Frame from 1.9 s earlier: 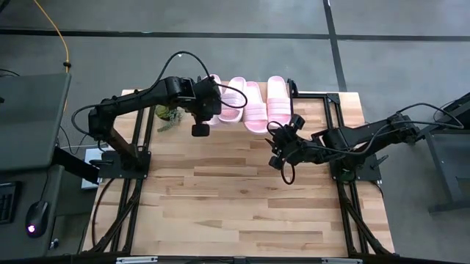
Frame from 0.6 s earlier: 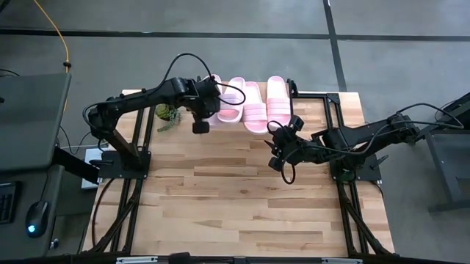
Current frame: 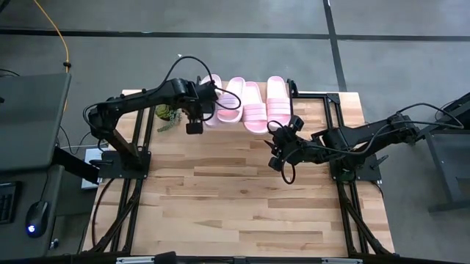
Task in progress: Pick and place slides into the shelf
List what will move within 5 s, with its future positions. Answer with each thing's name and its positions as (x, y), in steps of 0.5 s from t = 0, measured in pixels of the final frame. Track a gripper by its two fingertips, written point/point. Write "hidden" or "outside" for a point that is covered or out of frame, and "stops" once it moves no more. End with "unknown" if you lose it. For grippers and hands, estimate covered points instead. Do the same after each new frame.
robot's left gripper: (199, 114)/(199, 114) (201, 108)/(201, 108) (206, 104)/(206, 104) (207, 92)/(208, 101) (208, 87)/(208, 96) (201, 85)/(200, 94) (195, 82)/(194, 91) (199, 87)/(198, 95) (208, 92)/(208, 101) (205, 95)/(205, 104) (204, 93)/(204, 102)
robot's right gripper: (265, 141)/(268, 133) (265, 141)/(268, 133) (264, 141)/(268, 134) (262, 145)/(266, 138) (260, 148)/(263, 141) stops

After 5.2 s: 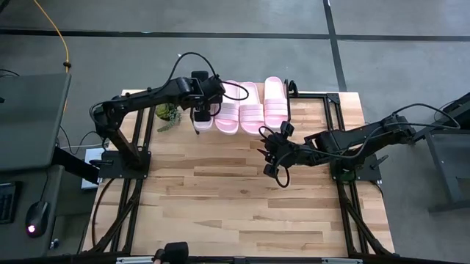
robot's left gripper: (206, 92)/(206, 101) (212, 97)/(212, 107) (218, 111)/(217, 120) (213, 110)/(212, 121) (203, 113)/(201, 124) (196, 125)/(193, 135) (194, 136)/(190, 146) (193, 146)/(190, 156) (193, 148)/(190, 158) (194, 143)/(192, 154) (194, 143)/(192, 154)
robot's right gripper: (258, 149)/(261, 142) (258, 149)/(261, 142) (255, 149)/(258, 141) (254, 149)/(256, 141) (250, 152)/(251, 143) (245, 152)/(246, 143) (242, 132)/(245, 125) (242, 124)/(245, 117) (236, 125)/(239, 118) (234, 127)/(236, 120) (232, 125)/(234, 119)

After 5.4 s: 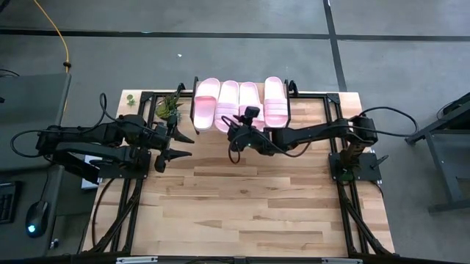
pink slide sandal: (228, 107) (227, 107) (227, 107) (227, 107) (227, 107) (226, 107) (226, 108) (225, 109) (224, 103) (217, 104) (205, 117)
robot's left gripper: (194, 143)/(192, 154) (194, 143)/(192, 154) (194, 143)/(192, 154) (194, 144)/(192, 154) (194, 144)/(192, 154) (194, 144)/(192, 154) (194, 144)/(192, 154) (194, 144)/(192, 154) (194, 144)/(191, 154) (182, 145)/(178, 156) (173, 142)/(169, 154)
robot's right gripper: (231, 122)/(234, 116) (230, 122)/(232, 116) (230, 118)/(232, 112) (231, 117)/(234, 111) (230, 117)/(230, 116) (229, 113)/(229, 113) (229, 110)/(229, 110) (229, 106)/(229, 106) (228, 97)/(228, 97) (222, 97)/(222, 97) (217, 106)/(217, 106)

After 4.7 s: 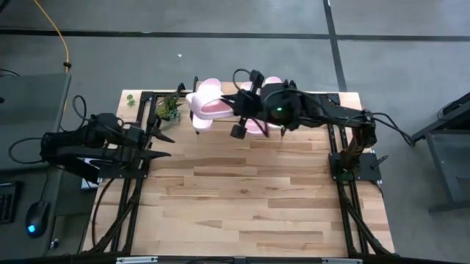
pink slide sandal: (214, 104) (200, 125) (197, 141) (195, 144) (193, 146) (192, 147) (186, 147) (187, 147) (193, 136) (200, 122) (210, 111)
robot's left gripper: (176, 143)/(172, 154) (173, 142)/(169, 153) (173, 136)/(173, 148) (167, 130)/(168, 143) (173, 135)/(172, 148) (167, 137)/(167, 150) (167, 143)/(166, 152) (166, 146)/(166, 150) (171, 137)/(171, 142) (178, 128)/(178, 132) (193, 118)/(194, 121)
robot's right gripper: (221, 98)/(221, 98) (215, 115)/(215, 115) (214, 130)/(214, 130) (212, 133)/(212, 133) (209, 133)/(209, 133) (208, 135)/(208, 135) (203, 137)/(203, 137) (205, 139)/(205, 138) (220, 117)/(223, 108) (246, 99)/(251, 91) (258, 100)/(263, 93)

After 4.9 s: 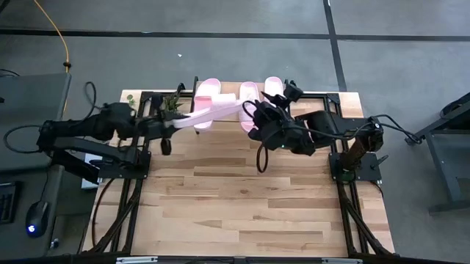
pink slide sandal: (209, 112) (214, 107) (216, 106) (218, 105) (221, 104) (225, 103) stops
robot's left gripper: (190, 119)/(191, 123) (195, 118)/(196, 121) (197, 119)/(198, 122) (203, 120)/(204, 122) (211, 114)/(212, 117) (214, 114)/(215, 116) (216, 114)/(217, 117) (217, 111)/(218, 114) (218, 111)/(219, 114) (217, 109)/(219, 117) (221, 108)/(225, 123)
robot's right gripper: (255, 100)/(261, 93) (265, 101)/(271, 95) (264, 108)/(270, 102) (263, 114)/(268, 107) (266, 115)/(270, 108) (266, 115)/(271, 109) (266, 116)/(271, 109) (265, 119)/(270, 111) (265, 120)/(270, 113) (264, 123)/(269, 115) (264, 123)/(269, 116)

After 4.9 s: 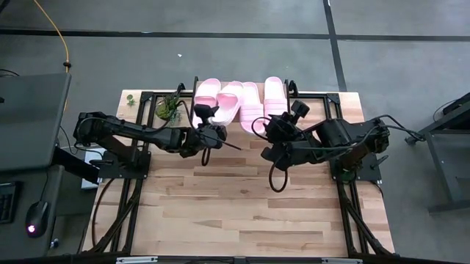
robot's left gripper: (219, 107)/(222, 120) (228, 116)/(229, 133) (235, 127)/(235, 144) (227, 126)/(227, 139) (208, 127)/(209, 140) (199, 134)/(199, 141) (198, 142)/(198, 146) stops
robot's right gripper: (264, 123)/(269, 116) (264, 124)/(269, 116) (266, 116)/(271, 109) (257, 112)/(260, 105) (249, 98)/(252, 91) (246, 102)/(248, 97) (241, 107)/(243, 102) (240, 102)/(241, 97) (234, 102)/(236, 97) (237, 98)/(239, 92) (233, 103)/(235, 98)

